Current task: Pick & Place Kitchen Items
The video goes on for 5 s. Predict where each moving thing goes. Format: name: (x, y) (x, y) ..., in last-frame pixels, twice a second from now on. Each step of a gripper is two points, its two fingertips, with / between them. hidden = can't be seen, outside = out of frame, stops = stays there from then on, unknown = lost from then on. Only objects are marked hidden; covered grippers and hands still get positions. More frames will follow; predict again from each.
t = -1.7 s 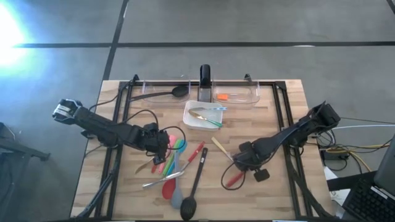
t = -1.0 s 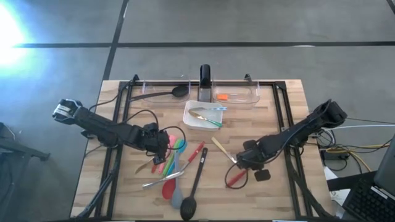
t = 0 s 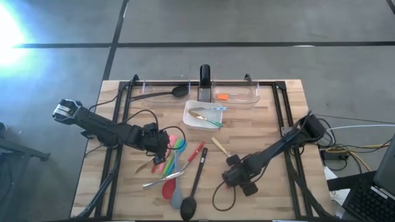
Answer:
red slotted spoon: (243, 172) (242, 170) (240, 157) (234, 143) (226, 134) (224, 134) (223, 133) (218, 127) (196, 108) (170, 92) (161, 89)
robot's left gripper: (163, 139)/(166, 151) (163, 139)/(166, 151) (164, 140)/(168, 152) (187, 136)/(189, 150) (206, 130)/(208, 146) (216, 136)/(215, 153) (216, 136)/(216, 141) (210, 128)/(210, 133) (185, 106)/(188, 110) (155, 92)/(158, 95) (153, 84)/(156, 86)
robot's right gripper: (240, 182)/(237, 176) (236, 178)/(235, 175) (235, 167)/(234, 164) (228, 148)/(228, 144) (216, 139)/(216, 136) (213, 138)/(212, 134) (213, 138)/(213, 134) (216, 137)/(217, 131) (227, 136)/(228, 127) (231, 134)/(231, 128) (230, 130)/(231, 125)

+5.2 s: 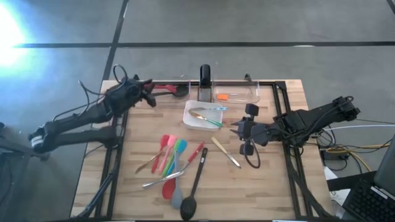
red slotted spoon: (157, 88) (162, 86) (167, 84) (168, 87) (168, 89) stops
robot's left gripper: (152, 79)/(155, 81) (159, 76)/(162, 78) (165, 74)/(168, 76) (163, 77)/(167, 80) (160, 80)/(166, 84) (167, 80)/(171, 87) (165, 113)/(168, 122) (158, 137)/(159, 146) (153, 145)/(155, 153) (150, 151)/(151, 159) (152, 155)/(153, 163)

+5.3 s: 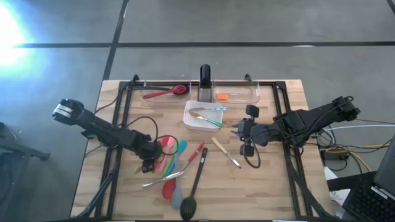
bronze table knife: (149, 162) (149, 158) (151, 154) (155, 151) (168, 138) (196, 119) (220, 116) (213, 114) (207, 113) stops
robot's left gripper: (152, 155)/(153, 163) (151, 155)/(152, 160) (152, 155)/(153, 156) (155, 149)/(155, 150) (174, 133)/(174, 134) (193, 118)/(193, 118) (212, 113)/(211, 114) (210, 112)/(210, 113) (206, 113)/(205, 113) (205, 113)/(205, 113) (207, 110)/(206, 114)

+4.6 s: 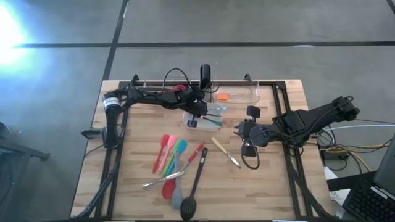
robot's left gripper: (205, 113)/(205, 114) (206, 108)/(206, 113) (202, 105)/(201, 111) (181, 122)/(181, 128) (165, 150)/(164, 156) (160, 142)/(162, 147) (159, 131)/(162, 139) (162, 133)/(164, 143) (162, 136)/(165, 145) (163, 135)/(165, 142) (163, 136)/(164, 140)

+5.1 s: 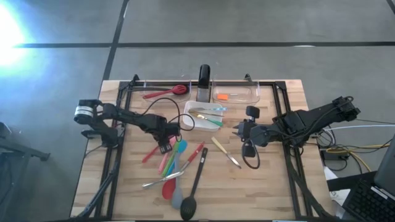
small red spatula: (157, 148) (157, 143) (156, 141) (157, 142) (158, 141) (160, 141) (164, 140) (167, 139) (172, 135) (192, 123) (221, 109)
robot's left gripper: (162, 136)/(164, 140) (163, 137)/(163, 137) (164, 137)/(164, 137) (164, 137)/(164, 137) (167, 137)/(167, 137) (167, 137)/(167, 137) (171, 136)/(171, 136) (174, 136)/(174, 136) (175, 134)/(175, 135) (169, 127)/(170, 135) (170, 127)/(171, 135)
robot's right gripper: (233, 132)/(233, 128) (233, 132)/(234, 128) (233, 132)/(233, 129) (225, 137)/(225, 132) (209, 143)/(209, 138) (189, 142)/(189, 134) (179, 142)/(178, 133) (180, 138)/(179, 134) (181, 136)/(181, 136) (198, 127)/(198, 127) (238, 104)/(238, 104)

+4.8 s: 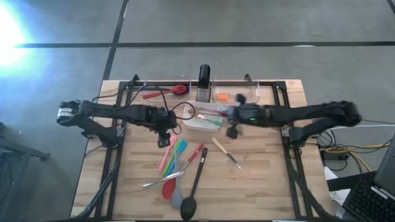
small red spatula: (214, 112) (232, 103) (239, 109) (236, 124) (235, 136) (235, 133) (235, 133) (236, 130) (235, 129) (221, 127) (218, 125)
robot's left gripper: (169, 127)/(170, 135) (173, 126)/(175, 134) (192, 114)/(194, 123) (201, 112)/(202, 122) (218, 126)/(217, 135) (222, 130)/(221, 140) (223, 132)/(223, 133) (223, 131)/(223, 132) (234, 131)/(234, 133) (229, 134)/(229, 135) (229, 133)/(229, 135)
robot's right gripper: (219, 113)/(219, 113) (250, 102)/(250, 102) (244, 115)/(244, 114) (247, 132)/(247, 132) (247, 137)/(247, 136) (246, 134)/(246, 134) (245, 134)/(245, 134) (249, 134)/(249, 131) (264, 129)/(264, 126) (246, 128)/(246, 126) (235, 131)/(235, 128)

